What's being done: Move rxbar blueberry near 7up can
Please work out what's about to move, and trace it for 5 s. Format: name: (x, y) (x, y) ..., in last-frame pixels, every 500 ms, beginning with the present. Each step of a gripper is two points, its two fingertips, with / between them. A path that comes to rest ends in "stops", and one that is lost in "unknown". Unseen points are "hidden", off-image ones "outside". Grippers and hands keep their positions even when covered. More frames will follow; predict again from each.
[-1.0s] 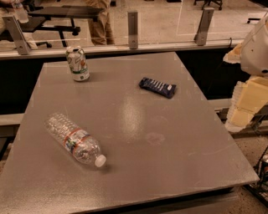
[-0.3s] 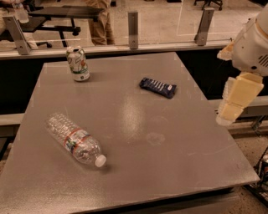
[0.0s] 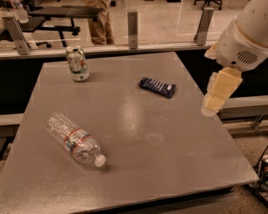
dark blue rxbar blueberry bar: (157, 87) (157, 87) (157, 87) (157, 87) (157, 87) (157, 88) (156, 88) (148, 82) (134, 71) (116, 66) (108, 67)
robot gripper: (207, 113)/(207, 55) (191, 107)/(194, 58) (179, 104)/(184, 61) (168, 102)/(175, 65) (157, 100)/(166, 69) (156, 96)/(162, 76) (154, 92)/(158, 83) (146, 84)/(149, 76) (132, 73)/(135, 65) (114, 69)/(118, 61) (106, 70)/(109, 62)

